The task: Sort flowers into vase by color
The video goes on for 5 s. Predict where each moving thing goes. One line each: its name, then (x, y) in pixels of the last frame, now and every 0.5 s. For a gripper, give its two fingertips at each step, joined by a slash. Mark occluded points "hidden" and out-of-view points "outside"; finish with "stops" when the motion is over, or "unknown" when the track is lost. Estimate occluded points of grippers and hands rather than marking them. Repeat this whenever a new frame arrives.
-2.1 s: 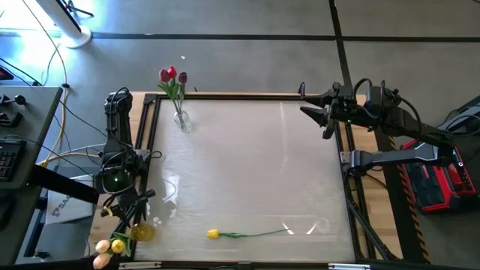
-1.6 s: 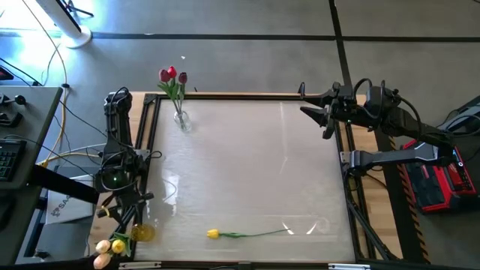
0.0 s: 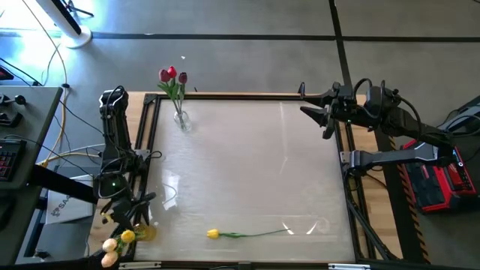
amber glass vase with tulips: (142, 233) (150, 229) (163, 220) (168, 216) stops
robot's left gripper: (148, 226)/(135, 233) (156, 220)/(144, 229) (168, 205)/(160, 217) (169, 200)/(161, 213) (168, 183)/(163, 196) (179, 169)/(177, 180) (202, 171)/(201, 180) (227, 176)/(227, 185) (231, 170)/(231, 177) (229, 174)/(229, 174) (226, 171)/(226, 172)

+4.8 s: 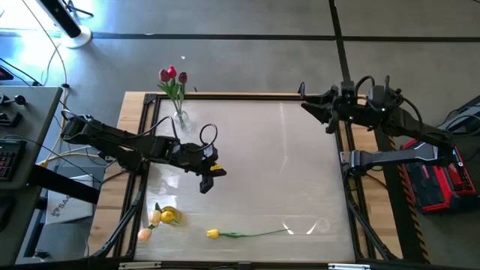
yellow tulip with green stem: (239, 234) (239, 234) (239, 234) (239, 234) (239, 234) (239, 234) (238, 233) (235, 219) (229, 186) (223, 153) (216, 137)
robot's left gripper: (225, 174)/(225, 174) (225, 168)/(225, 168) (205, 163)/(205, 163) (196, 164)/(196, 164) (196, 164)/(196, 164) (195, 168)/(195, 168) (195, 167)/(195, 167) (192, 167)/(192, 167) (195, 152)/(196, 154) (201, 147)/(202, 154) (210, 153)/(209, 162)
robot's right gripper: (302, 104)/(303, 98) (268, 131)/(270, 128) (238, 172)/(242, 168) (242, 212)/(245, 208) (254, 230)/(254, 224) (249, 241)/(249, 233) (251, 235)/(251, 234) (240, 224)/(240, 224) (241, 186)/(241, 186) (228, 167)/(228, 167) (219, 153)/(219, 153)

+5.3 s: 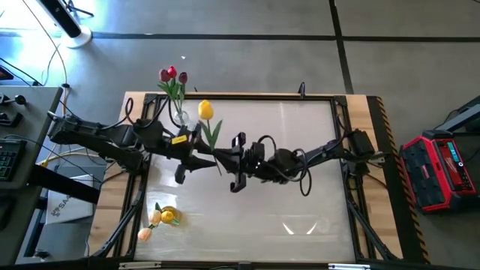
yellow tulip with green stem: (211, 131) (205, 142) (202, 135) (196, 130) (191, 125) (186, 121) (188, 122) (190, 122) (190, 123) (189, 127) (183, 137)
robot's left gripper: (219, 155)/(217, 164) (216, 160)/(215, 161) (208, 161)/(208, 161) (196, 149)/(196, 149) (193, 148)/(193, 148) (194, 144)/(194, 144) (195, 145)/(195, 145) (196, 145)/(196, 145) (196, 145)/(196, 145) (194, 147)/(194, 147) (188, 154)/(188, 154)
robot's right gripper: (215, 151)/(215, 151) (210, 154)/(210, 154) (206, 158)/(206, 154) (224, 164)/(224, 163) (283, 156)/(283, 156) (302, 140)/(302, 140) (299, 135)/(299, 135) (310, 119)/(310, 119) (306, 122)/(307, 117) stops

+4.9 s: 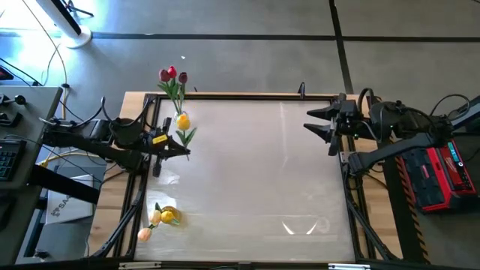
yellow tulip with green stem: (185, 133) (172, 149) (161, 164) (153, 172) (146, 179) (141, 184) (137, 186) stops
robot's left gripper: (190, 152)/(190, 152) (171, 158)/(171, 158) (167, 181)/(167, 181) (162, 190)/(162, 190) (154, 199)/(154, 199) (151, 207)/(151, 207) (148, 206)/(148, 206) (148, 205)/(148, 205) (149, 201)/(149, 201) (150, 205)/(150, 205) (152, 205)/(152, 205)

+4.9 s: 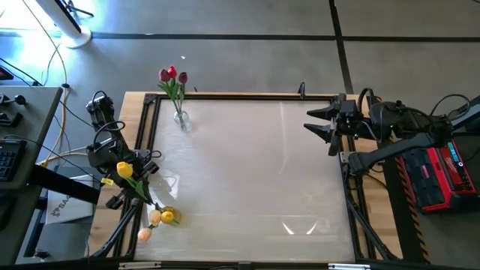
yellow tulip with green stem: (137, 185) (143, 188) (144, 188) (145, 188) (148, 185) (154, 186) (158, 190) (157, 190) (154, 192) (151, 193) (145, 190)

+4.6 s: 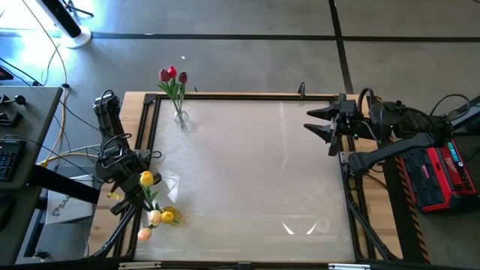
yellow tulip with green stem: (150, 194) (144, 189) (141, 186) (146, 187) (152, 189) (154, 192) (141, 201) (140, 202) (138, 203) stops
robot's left gripper: (154, 213)/(154, 213) (152, 203)/(152, 203) (151, 204)/(151, 204) (156, 209)/(156, 209) (165, 204)/(163, 207) (161, 205)/(152, 213) (150, 206)/(136, 215) (139, 201)/(124, 211) (150, 181)/(138, 194) (171, 177)/(162, 191) (217, 154)/(212, 169)

